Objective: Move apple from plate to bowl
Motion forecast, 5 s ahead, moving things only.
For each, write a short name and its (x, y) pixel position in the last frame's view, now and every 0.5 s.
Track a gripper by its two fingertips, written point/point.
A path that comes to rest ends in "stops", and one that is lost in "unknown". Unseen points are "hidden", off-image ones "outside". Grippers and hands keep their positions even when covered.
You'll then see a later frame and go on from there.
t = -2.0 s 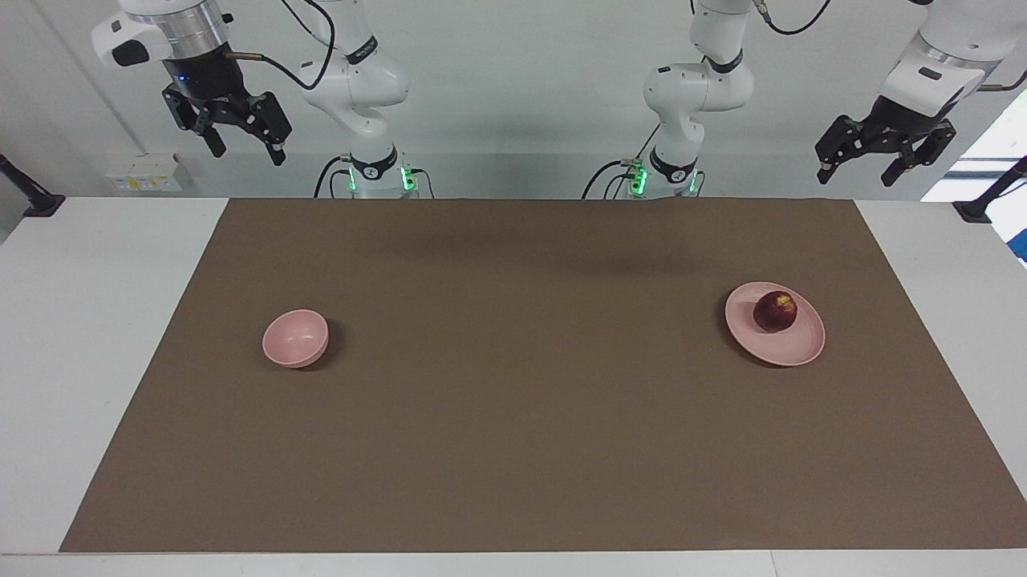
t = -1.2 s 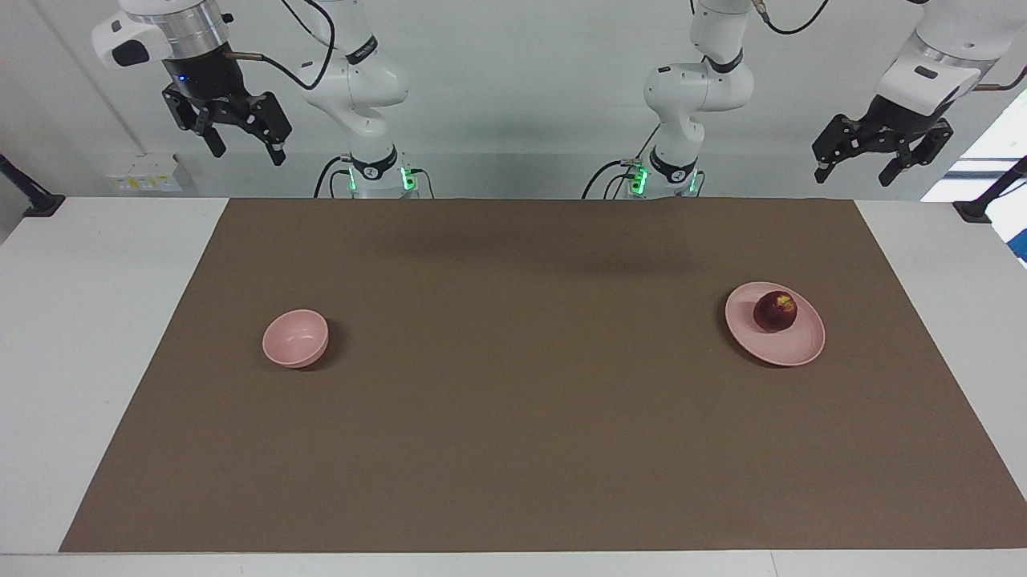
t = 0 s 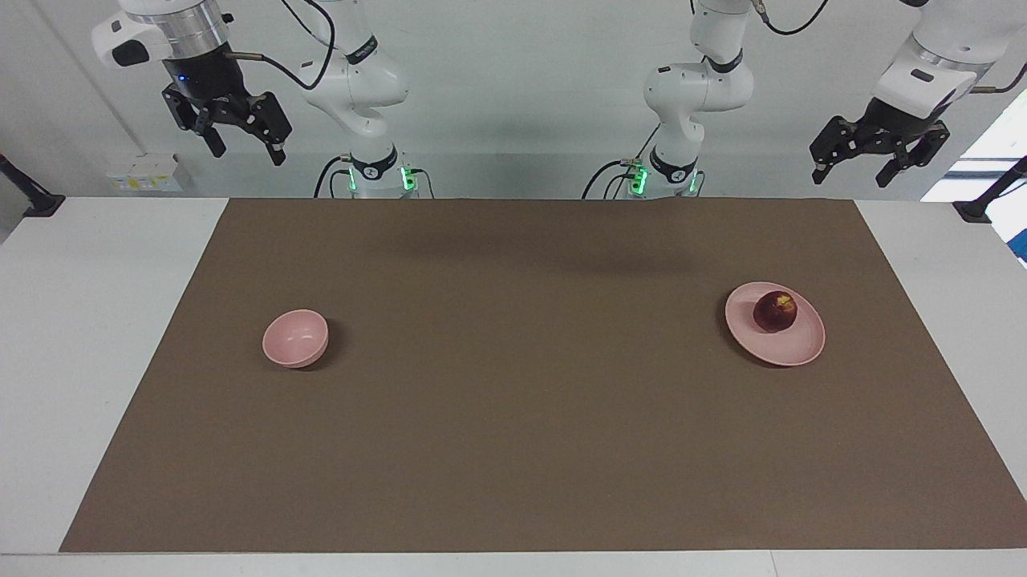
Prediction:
red apple: (775, 311) (775, 311) (775, 311) (775, 311) (775, 311) (775, 311) (776, 311) (777, 312) (733, 298) (658, 274) (581, 263)
robot's left gripper: (821, 180)/(881, 182) (815, 179)/(875, 182) (805, 185)/(862, 189) (790, 231)/(844, 234) (785, 279)/(834, 281) (770, 306)/(815, 308) (763, 313)/(805, 313) (761, 315)/(793, 316) (731, 297)/(761, 301) (641, 269)/(666, 276) (568, 258)/(589, 268)
robot's right gripper: (222, 153)/(278, 161) (222, 153)/(278, 161) (222, 153)/(278, 161) (222, 153)/(278, 161) (218, 152)/(273, 160) (247, 164)/(300, 170) (287, 192)/(337, 198) (285, 193)/(335, 199) (289, 193)/(337, 198) (318, 192)/(362, 194) (377, 195)/(412, 206)

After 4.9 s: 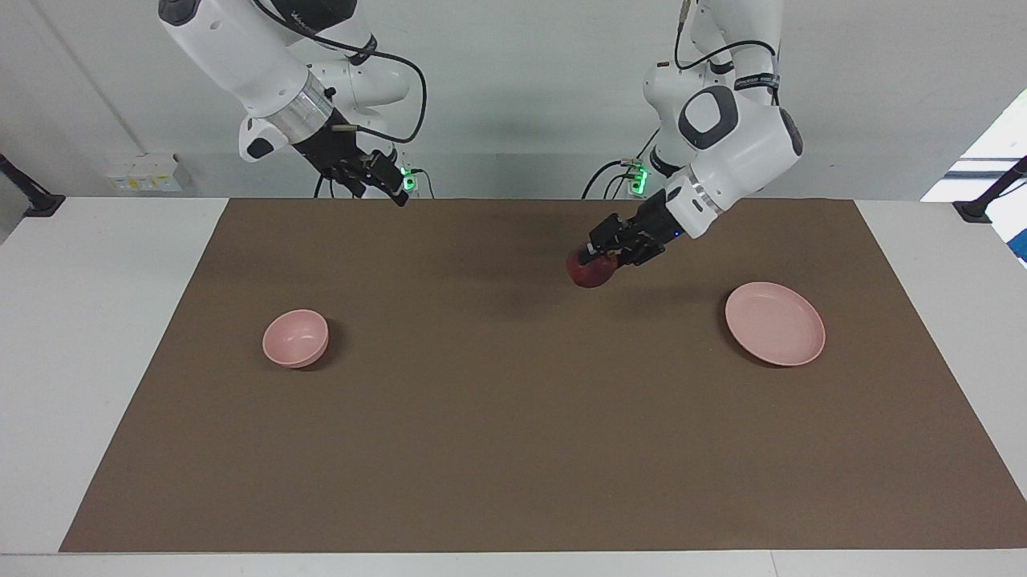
red apple: (591, 266) (536, 250) (517, 245) (503, 240) (505, 240) (507, 240) (507, 239) (507, 238) (505, 237) (484, 238) (418, 245)
robot's left gripper: (578, 261)/(600, 271) (531, 244)/(548, 256) (501, 234)/(516, 248) (502, 231)/(517, 246) (501, 230)/(516, 246) (500, 230)/(515, 245) (499, 229)/(514, 245) (498, 229)/(513, 244) (500, 221)/(520, 243) (516, 232)/(535, 253) (553, 257)/(582, 275)
robot's right gripper: (368, 194)/(406, 203) (407, 196)/(432, 217) (440, 212)/(453, 244) (455, 215)/(468, 248) (470, 219)/(484, 250) (490, 221)/(506, 250) (493, 221)/(510, 250) (497, 226)/(512, 249) (496, 225)/(513, 247) (490, 225)/(507, 245) (424, 230)/(444, 247)

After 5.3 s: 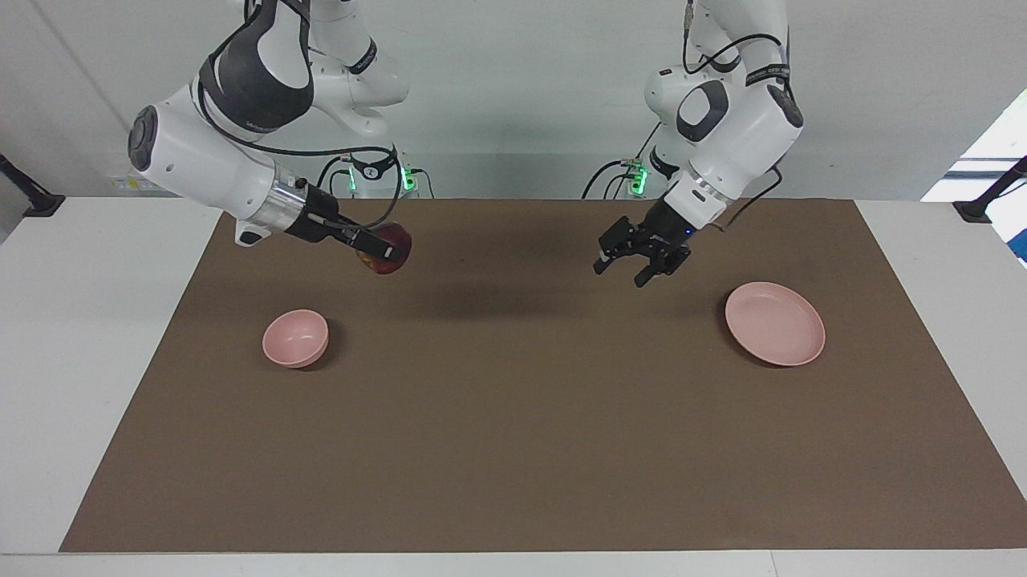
red apple: (383, 248) (347, 261) (309, 300) (292, 329) (290, 339) stops
robot's left gripper: (593, 271)/(630, 285) (683, 255)/(734, 261) (762, 194)/(820, 199) (780, 170)/(840, 175) (791, 175)/(851, 178) (803, 170)/(862, 173) stops
robot's right gripper: (379, 241)/(402, 255) (309, 274)/(342, 280) (280, 312)/(318, 312) (275, 329)/(313, 328) (275, 336)/(312, 336) stops

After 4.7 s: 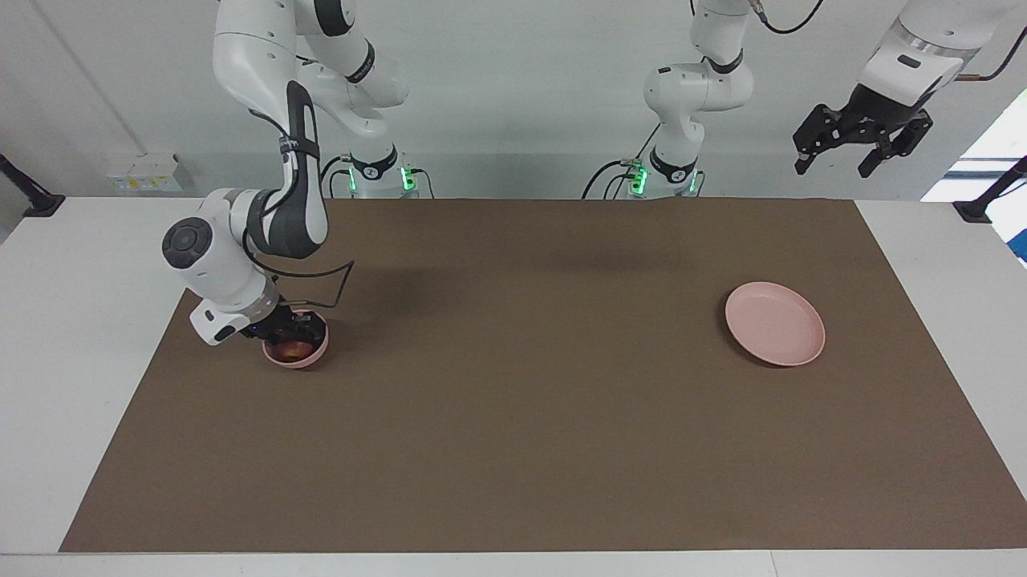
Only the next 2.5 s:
robot's right gripper: (277, 341)/(316, 341) (272, 341)/(316, 341) (247, 310)/(297, 311) (265, 258)/(319, 264) (233, 174)/(293, 180) (226, 155)/(285, 158)

